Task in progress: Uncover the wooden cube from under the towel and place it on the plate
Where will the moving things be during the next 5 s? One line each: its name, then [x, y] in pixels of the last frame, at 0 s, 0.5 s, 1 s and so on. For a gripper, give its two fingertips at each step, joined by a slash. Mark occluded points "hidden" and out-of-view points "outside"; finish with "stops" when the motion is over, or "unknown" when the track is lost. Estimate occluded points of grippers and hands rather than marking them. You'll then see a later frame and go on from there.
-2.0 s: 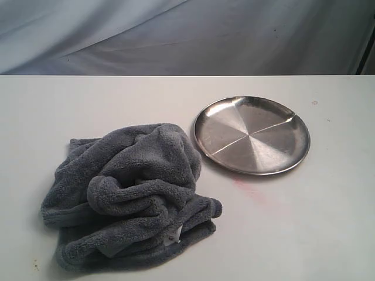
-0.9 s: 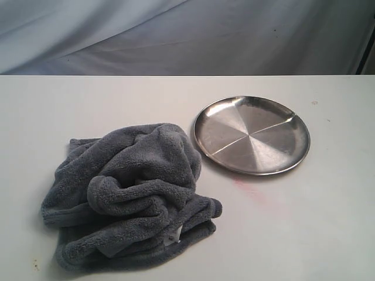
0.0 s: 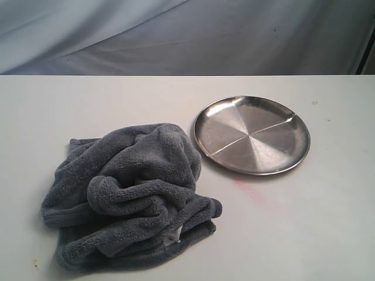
robot's right gripper: outside outside outside outside outside [300, 70]/[300, 70] [218, 152]/[218, 152] [159, 211]/[159, 211] [204, 189]/[204, 189] [207, 135]/[207, 135] [146, 108]/[146, 108]

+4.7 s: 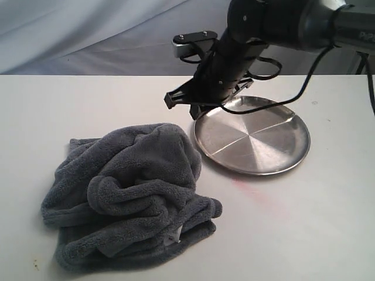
robot's right gripper: [193, 117]/[193, 117] [113, 131]/[113, 131] [74, 221]/[74, 221] [139, 257]/[139, 257] [218, 172]/[218, 172] [198, 107]/[198, 107] [75, 191]/[75, 191] [192, 212]/[192, 212] [229, 130]/[229, 130] [159, 110]/[159, 110] [104, 187]/[104, 187]

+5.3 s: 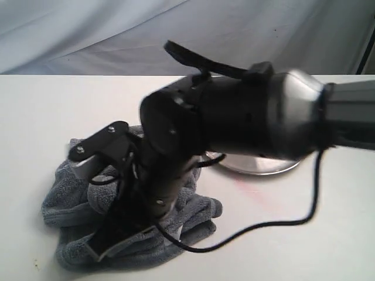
robot's right gripper: [131, 228]/[131, 228] [242, 173]/[242, 173] [217, 100]/[217, 100] [135, 112]/[135, 112] [91, 169]/[91, 169] [109, 250]/[109, 250] [210, 209]/[210, 209] [215, 126]/[215, 126] [154, 112]/[154, 112] [112, 170]/[112, 170] [149, 213]/[149, 213]

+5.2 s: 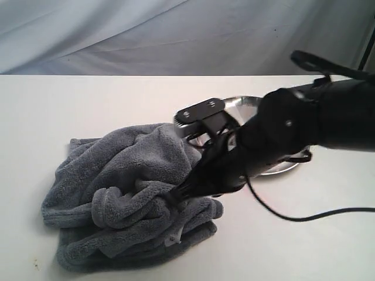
grey towel: [131, 196] [131, 196] [131, 196] [131, 196] [132, 196] [133, 196] [134, 196] [120, 184] [105, 171] [99, 186] [95, 204]
robot's right gripper: [195, 189]/[195, 189] [241, 123]/[241, 123] [183, 106]/[183, 106] [122, 137]/[122, 137] [164, 140]/[174, 136] [146, 166]/[180, 143] [156, 142]/[158, 141] [86, 65]/[88, 64] [33, 81]/[35, 80] [17, 91]/[19, 90] [107, 125]/[122, 117]

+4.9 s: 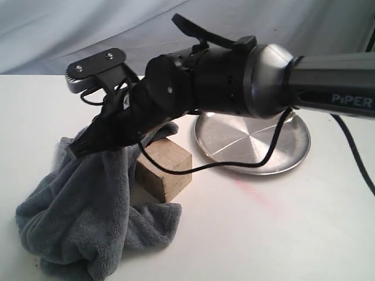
wooden cube: [165, 169] [165, 169] [165, 169] [165, 169] [165, 169] [165, 169] [165, 169] [167, 166] [170, 162] [173, 158] [211, 129]
robot's right gripper: [98, 139]/[107, 134] [116, 99]/[150, 82] [165, 130]/[194, 107] [161, 162]/[197, 127] [153, 167]/[189, 131] [150, 166]/[188, 130] [148, 168]/[188, 136] [153, 187]/[190, 153] [156, 184]/[184, 157] [152, 164]/[185, 139] [189, 130]/[224, 112]

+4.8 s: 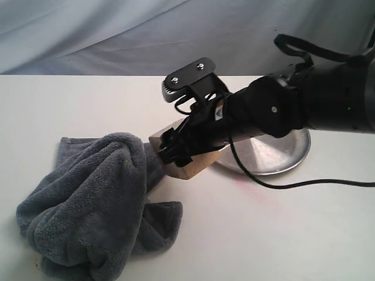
wooden cube: [185, 148] [250, 101] [256, 115] [260, 126] [261, 131] stops
robot's right gripper: [165, 149]/[199, 127] [231, 95]/[267, 83] [241, 115]/[274, 108] [239, 125]/[276, 117] [240, 80]/[282, 72] [306, 18]/[308, 18] outside outside outside outside outside

